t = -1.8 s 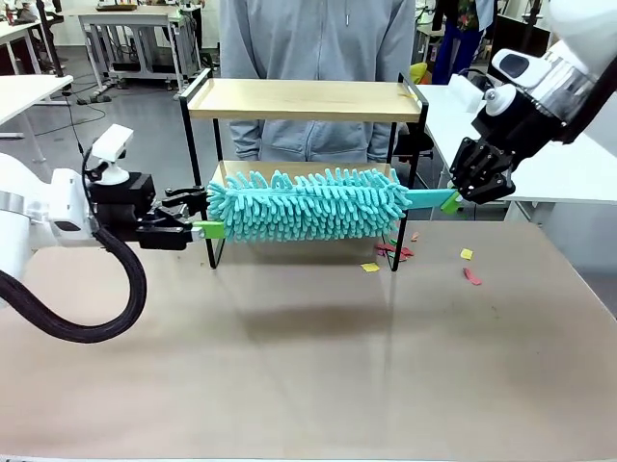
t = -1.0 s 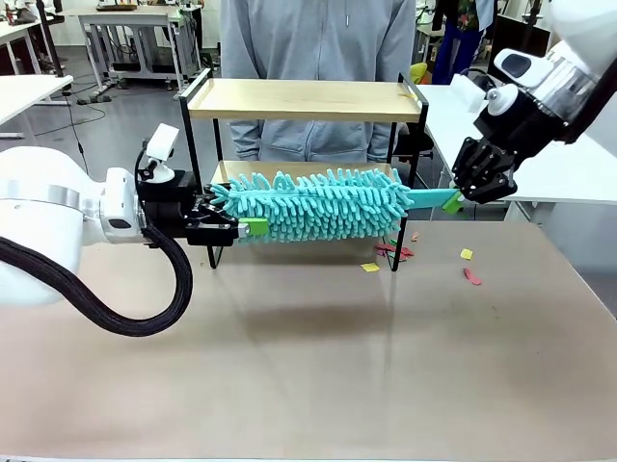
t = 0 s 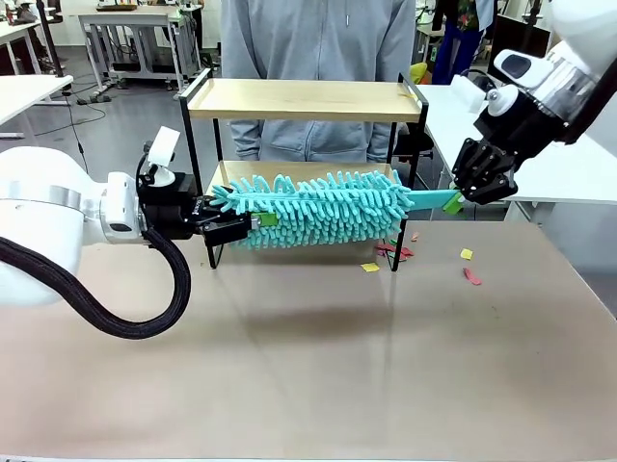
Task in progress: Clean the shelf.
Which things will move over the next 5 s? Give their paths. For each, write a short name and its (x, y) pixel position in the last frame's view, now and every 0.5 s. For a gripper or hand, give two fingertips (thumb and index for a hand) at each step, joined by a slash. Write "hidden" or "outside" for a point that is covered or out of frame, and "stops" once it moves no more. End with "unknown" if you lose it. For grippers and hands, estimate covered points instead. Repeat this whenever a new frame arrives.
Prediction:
turquoise microfiber duster: (338, 208) (338, 209) (339, 211) (339, 212) (339, 212) (338, 189) (255, 131) (117, 61) (35, 38) (44, 84) (64, 132)
robot's left gripper: (280, 219)/(280, 213) (280, 220)/(280, 214) (280, 220)/(280, 214) (280, 220)/(280, 214) (280, 220)/(280, 214) (280, 212)/(280, 206) (230, 101)/(229, 97) (95, 26)/(89, 22) outside (25, 111)/(15, 110) (47, 144)/(39, 143)
robot's right gripper: (443, 208)/(445, 212) (443, 208)/(445, 213) (445, 180)/(460, 208) (498, 114)/(511, 140) (573, 89)/(587, 107) stops

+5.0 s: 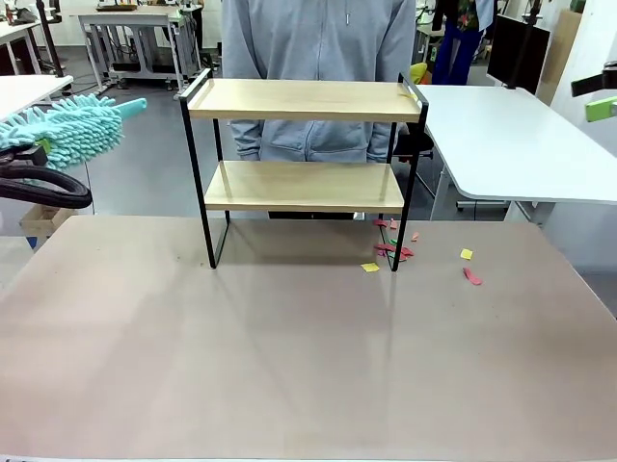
turquoise microfiber duster: (64, 132) (60, 132) (61, 133) (61, 132) (62, 130) (64, 130) (66, 131) (69, 132) (72, 134) (76, 136) (79, 138)
human hand: outside outside outside outside (112, 105)/(122, 121) (113, 105)/(123, 121) (116, 104)/(126, 120) (120, 103)/(128, 120) (124, 105)/(132, 121) (129, 108)/(138, 125) (132, 111)/(142, 127)
robot's left gripper: (47, 144)/(39, 143) (43, 144)/(35, 144) (44, 144)/(35, 144) (44, 144)/(35, 144) (47, 144)/(33, 143) (40, 134)/(12, 133) outside outside outside stops

